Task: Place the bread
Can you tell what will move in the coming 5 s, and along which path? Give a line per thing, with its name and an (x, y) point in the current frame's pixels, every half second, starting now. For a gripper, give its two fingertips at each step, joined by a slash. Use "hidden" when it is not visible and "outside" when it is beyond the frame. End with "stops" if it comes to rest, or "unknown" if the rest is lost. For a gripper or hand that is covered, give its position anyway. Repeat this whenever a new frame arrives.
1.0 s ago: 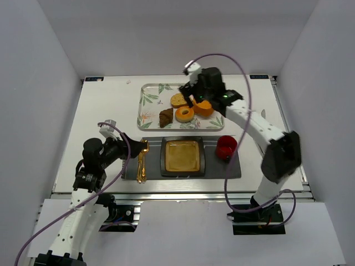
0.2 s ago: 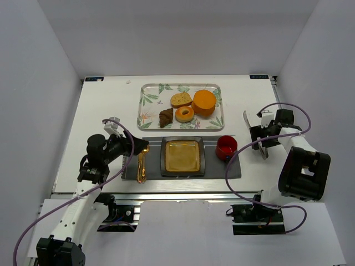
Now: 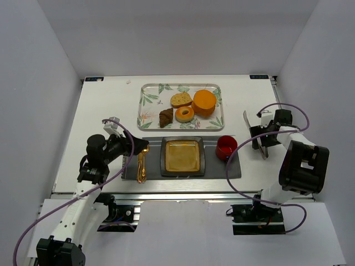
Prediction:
metal tongs: (258, 134) (255, 130) (240, 106) (205, 97) (185, 96) (187, 104) (190, 108) (189, 106) (187, 103) (188, 106) (197, 135)
bread slice: (181, 100) (181, 100) (181, 100) (181, 100) (181, 100) (181, 100) (180, 101) (179, 100) (175, 98) (173, 100) (177, 129)
robot's right gripper: (253, 147)/(269, 143) (255, 138)/(261, 137) (242, 113)/(243, 113) (198, 95)/(201, 91) (184, 99)/(188, 93) (190, 110)/(193, 104) (194, 113)/(196, 107) (194, 112)/(196, 108) (192, 110)/(193, 108) (193, 108)/(195, 105) (210, 149)/(211, 146)

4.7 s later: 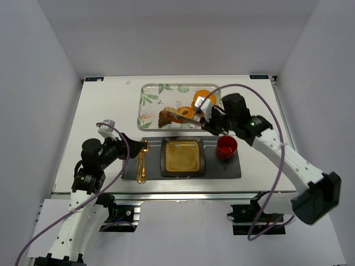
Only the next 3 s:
metal tongs: (194, 122) (199, 148) (200, 160) (229, 135) (253, 122) (255, 133) (253, 135)
bread slice: (175, 115) (180, 142) (182, 154) stops
robot's right gripper: (201, 127)/(203, 124) (211, 158)/(212, 155) (208, 168)/(210, 159) (213, 139)/(214, 136) (256, 133)/(259, 133) (250, 141)/(263, 141) (254, 133)/(271, 131)

